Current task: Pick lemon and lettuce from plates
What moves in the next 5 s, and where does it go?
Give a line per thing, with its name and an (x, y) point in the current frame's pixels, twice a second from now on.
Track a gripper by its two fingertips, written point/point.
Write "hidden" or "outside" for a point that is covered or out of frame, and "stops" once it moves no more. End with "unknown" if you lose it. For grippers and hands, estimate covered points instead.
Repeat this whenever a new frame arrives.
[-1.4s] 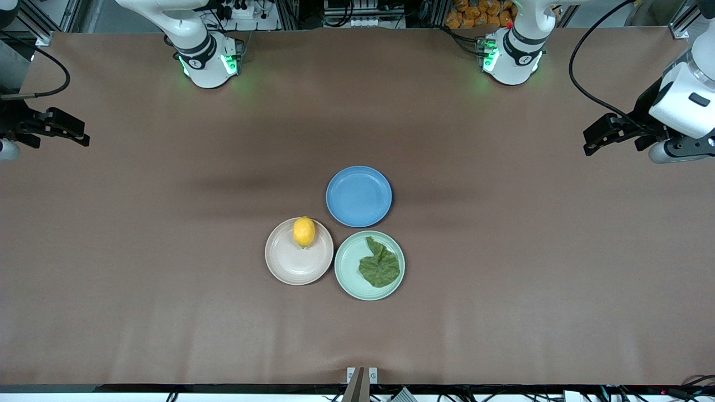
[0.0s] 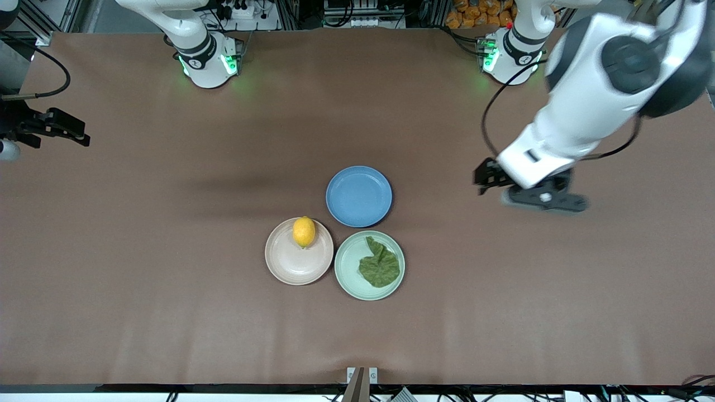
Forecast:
green lettuce leaf: (379, 265) (379, 265) (379, 265) (379, 265) (379, 265) (378, 265) (377, 266) (379, 269) (382, 272) (387, 270) (416, 265)
robot's left gripper: (484, 191)/(526, 197) (414, 211)/(451, 222) (377, 231)/(409, 244) (369, 244)/(398, 259) (364, 246)/(391, 261) (364, 246)/(389, 260) (372, 252)/(383, 260) (377, 256)/(385, 261) (388, 263)/(388, 264) (390, 260)/(390, 261) (408, 250)/(409, 251)
robot's right gripper: (42, 144)/(87, 142) (46, 145)/(92, 142) (90, 155)/(133, 148) (153, 183)/(192, 178) (198, 206)/(234, 201) (242, 226)/(276, 221) (273, 232)/(304, 230) (280, 234)/(310, 234) (287, 236)/(316, 235) stops

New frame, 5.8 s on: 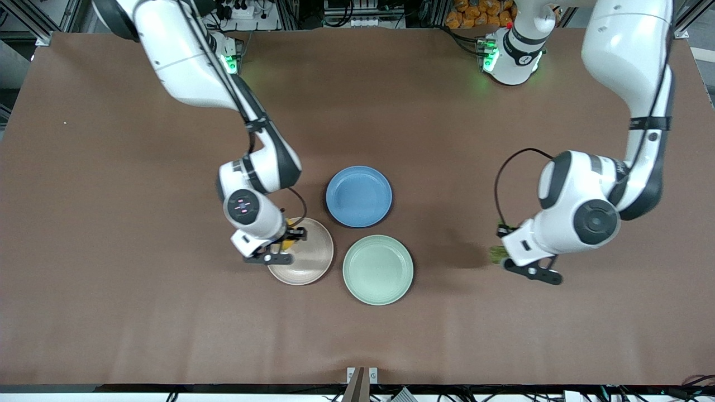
yellow lemon: (287, 236) (222, 236) (161, 234) (149, 227) (158, 228) (165, 231) stops
green lettuce leaf: (504, 255) (531, 259) (523, 268) stops
robot's left gripper: (510, 241)/(511, 241) (538, 248)/(540, 249) (534, 255)/(560, 261) (560, 256)/(601, 263) (590, 233)/(636, 236) (605, 199)/(654, 197) (614, 183)/(665, 181) (611, 170)/(660, 169) stops
robot's right gripper: (278, 238)/(297, 238) (215, 241)/(235, 241) (156, 239)/(176, 238) (148, 230)/(167, 229) (156, 230)/(175, 230) (150, 232)/(178, 231) (146, 233)/(175, 232) (126, 235)/(158, 232) (101, 207)/(136, 204) (88, 193)/(125, 193) (87, 182)/(124, 183)

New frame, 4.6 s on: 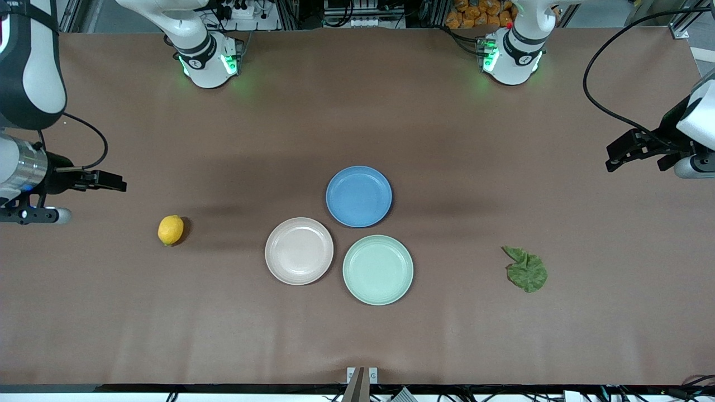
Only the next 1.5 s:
robot's right gripper: (87, 187)/(124, 187) (85, 180)/(123, 181) (42, 148)/(84, 149) (5, 135)/(51, 136)

